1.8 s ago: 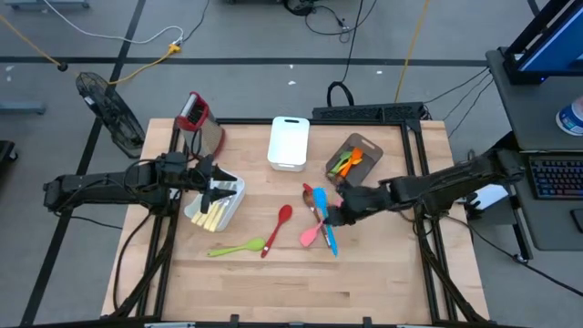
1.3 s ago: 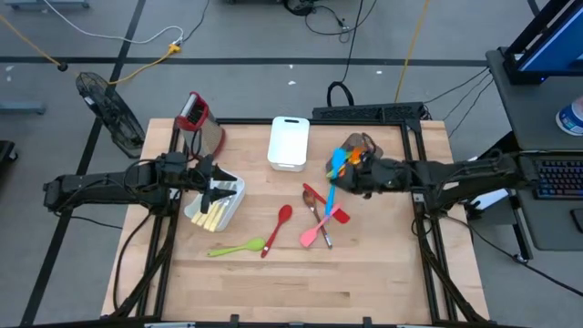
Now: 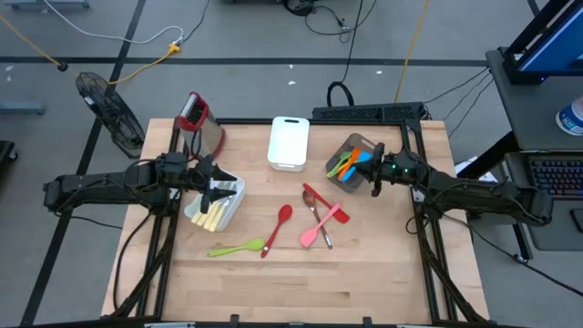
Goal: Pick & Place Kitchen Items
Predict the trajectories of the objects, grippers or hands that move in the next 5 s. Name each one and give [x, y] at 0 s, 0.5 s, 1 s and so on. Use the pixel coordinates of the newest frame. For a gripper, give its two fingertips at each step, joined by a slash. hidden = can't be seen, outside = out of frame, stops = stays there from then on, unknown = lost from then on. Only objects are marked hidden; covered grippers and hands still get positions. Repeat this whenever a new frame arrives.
robot's right gripper: [352, 165]/[352, 166] [353, 167]/[353, 171] [351, 158]/[351, 164] [350, 161]/[349, 162] [357, 165]/[357, 165] [364, 180]/[363, 180] [348, 209]/[348, 209] [334, 207]/[333, 205] [328, 218]/[324, 209] [327, 223]/[322, 213] [331, 219]/[326, 209]

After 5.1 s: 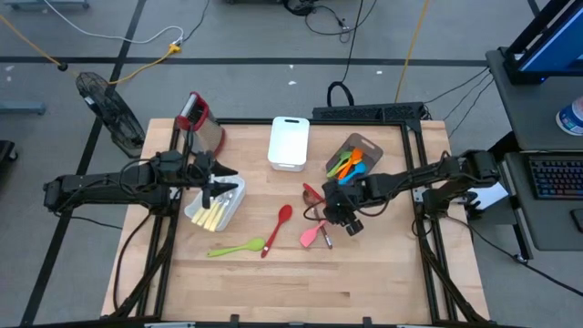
pink spatula: [318, 228] [318, 228] [319, 228] [318, 228] [311, 216] [302, 201] [292, 187] [307, 169] [328, 157] [346, 161] [353, 165]
robot's left gripper: [238, 173]/[238, 185] [238, 170]/[239, 181] [238, 170]/[239, 181] [238, 170]/[239, 181] [238, 170]/[239, 181] [238, 170]/[239, 181] [238, 169]/[239, 181] [237, 166]/[239, 178] [236, 160]/[239, 173] stops
robot's right gripper: [331, 219]/[326, 209] [330, 222]/[324, 213] [329, 217]/[322, 209] [327, 215]/[326, 213] [325, 212]/[324, 211] [315, 213]/[314, 211] [298, 201]/[298, 200] [293, 182]/[293, 182] [321, 163]/[321, 163] [340, 163]/[339, 163] [346, 169]/[346, 170]

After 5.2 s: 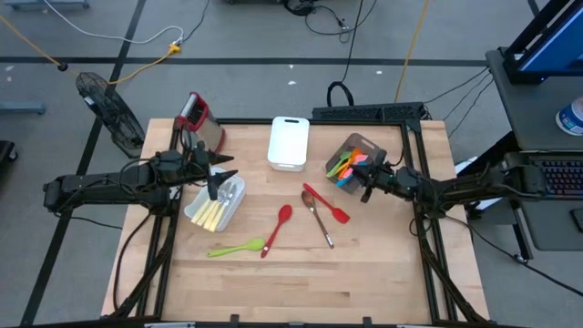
robot's right gripper: [347, 167]/[347, 168] [350, 165]/[350, 167] [350, 165]/[349, 169] [350, 157]/[347, 164] [348, 155]/[346, 161] [338, 174]/[336, 173] [328, 194]/[326, 190] [324, 204]/[324, 202] [328, 202]/[328, 202] [324, 210]/[324, 209] [323, 214]/[324, 205]

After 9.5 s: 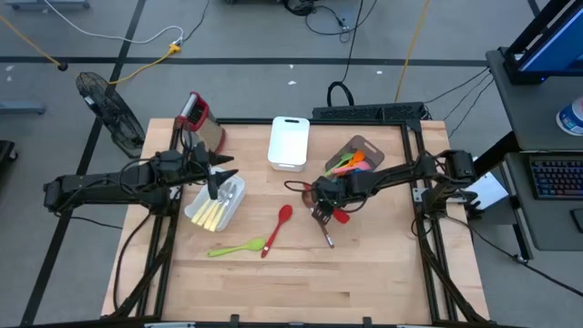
robot's right gripper: [320, 208]/[326, 200] [323, 208]/[328, 198] [332, 217]/[337, 208] [329, 217]/[334, 209] [331, 213]/[338, 205] [339, 220]/[346, 213] [344, 229]/[350, 221] [343, 228]/[349, 220] [343, 224]/[349, 218] [344, 223]/[347, 220] [345, 220]/[345, 219]

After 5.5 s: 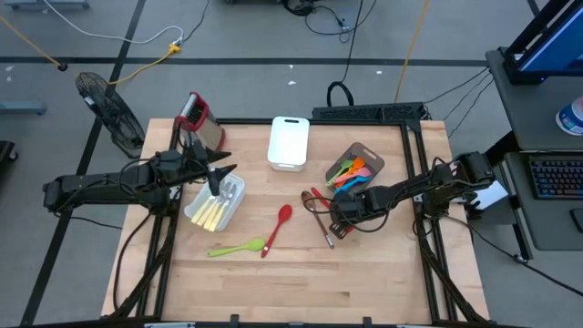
pink spatula: [353, 175] [354, 177] [361, 180] [363, 182] [363, 182] [363, 182] [363, 182] [363, 182] [363, 182] hidden [363, 182]
red spatula: [334, 211] [333, 213] [332, 213] [332, 213] [332, 213] [330, 219] [328, 226] [327, 210] [326, 190] [345, 176] [354, 176]
metal spoon: [316, 216] [316, 216] [316, 216] [316, 216] [316, 216] [314, 221] [313, 227] stops
gray plastic bin: [354, 170] [355, 172] [363, 176] [367, 179] stops
green utensil: [341, 170] [342, 172] [350, 172] stops
orange spatula: [352, 170] [353, 172] [360, 175] [365, 179] stops
robot's right gripper: [340, 223]/[343, 219] [334, 229]/[342, 220] [338, 231]/[346, 221] [348, 229]/[354, 223] [352, 227]/[353, 226] [349, 228]/[349, 228] [338, 231]/[338, 231] [336, 229]/[336, 229] [333, 204]/[333, 204] [360, 188]/[360, 188] [365, 172]/[365, 172]

